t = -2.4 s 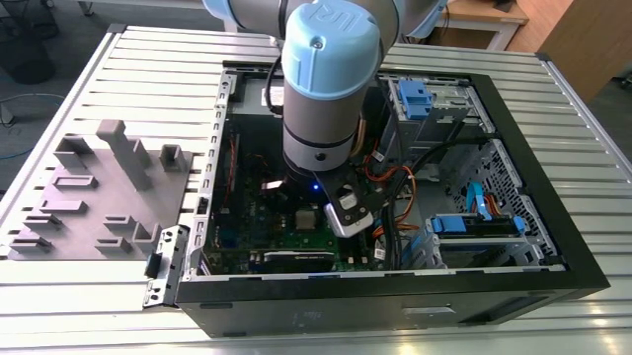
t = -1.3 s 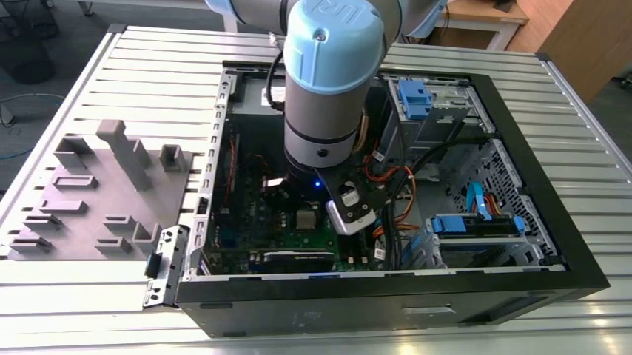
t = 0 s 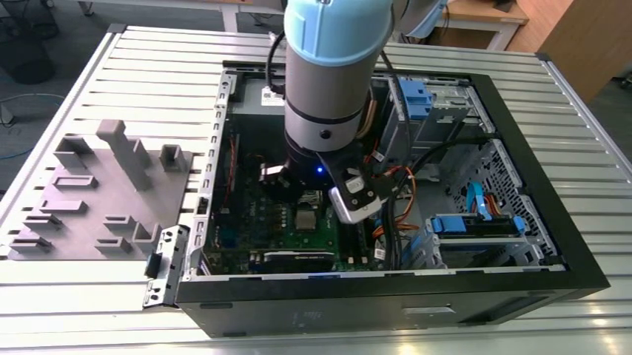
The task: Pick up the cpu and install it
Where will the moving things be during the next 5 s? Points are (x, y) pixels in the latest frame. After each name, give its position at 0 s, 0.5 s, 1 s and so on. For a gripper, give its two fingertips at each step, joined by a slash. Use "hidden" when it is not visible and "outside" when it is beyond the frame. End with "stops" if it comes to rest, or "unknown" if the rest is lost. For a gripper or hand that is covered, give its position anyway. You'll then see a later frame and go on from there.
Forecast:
gripper: (326, 216)/(301, 216) (326, 213)/(301, 214) (326, 212)/(301, 212) (326, 210)/(301, 210) (326, 210)/(301, 210) (326, 210)/(301, 210) (324, 210)/(303, 210) (318, 210)/(309, 210) stops

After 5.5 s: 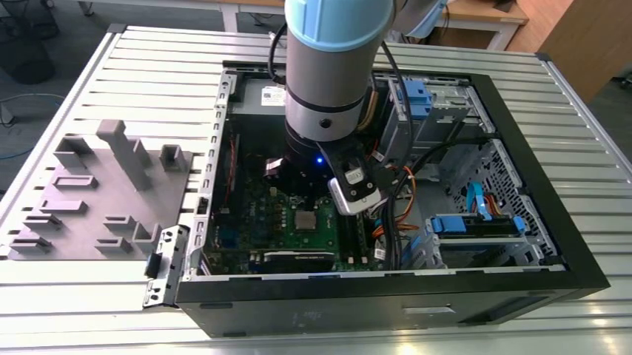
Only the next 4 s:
gripper: (314, 210)/(313, 210) (314, 210)/(313, 210) (315, 209)/(315, 209) (317, 209)/(316, 209) (321, 208)/(320, 207) (324, 206)/(323, 206) (327, 205)/(326, 205) (330, 201)/(329, 201) (332, 197)/(331, 197)

